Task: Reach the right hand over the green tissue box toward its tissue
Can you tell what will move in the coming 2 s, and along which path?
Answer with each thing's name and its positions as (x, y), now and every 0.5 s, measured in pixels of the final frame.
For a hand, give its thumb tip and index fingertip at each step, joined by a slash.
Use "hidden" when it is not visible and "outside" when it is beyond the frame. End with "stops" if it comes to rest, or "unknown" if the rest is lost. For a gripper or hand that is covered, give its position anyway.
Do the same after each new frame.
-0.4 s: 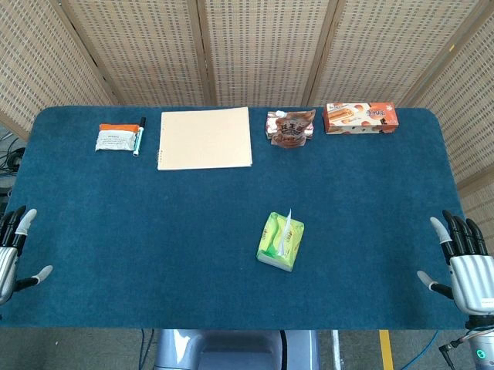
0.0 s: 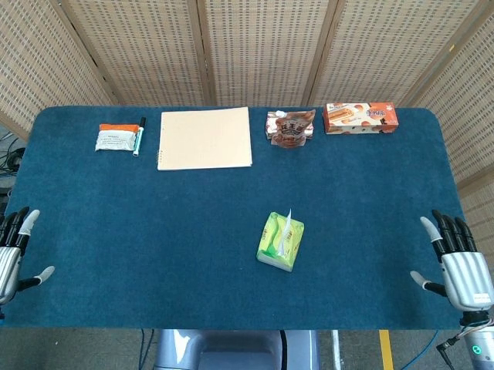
white tissue: (285, 233) (285, 233) (284, 236) (283, 239) (279, 225)
left robot hand: (52, 267)/(37, 211) (54, 263)/(37, 206) (51, 260)/(33, 203) stops
right robot hand: (412, 273)/(422, 218) (344, 257)/(320, 214) (292, 245)/(271, 224) (287, 243)/(274, 226) (288, 218)/(280, 202)

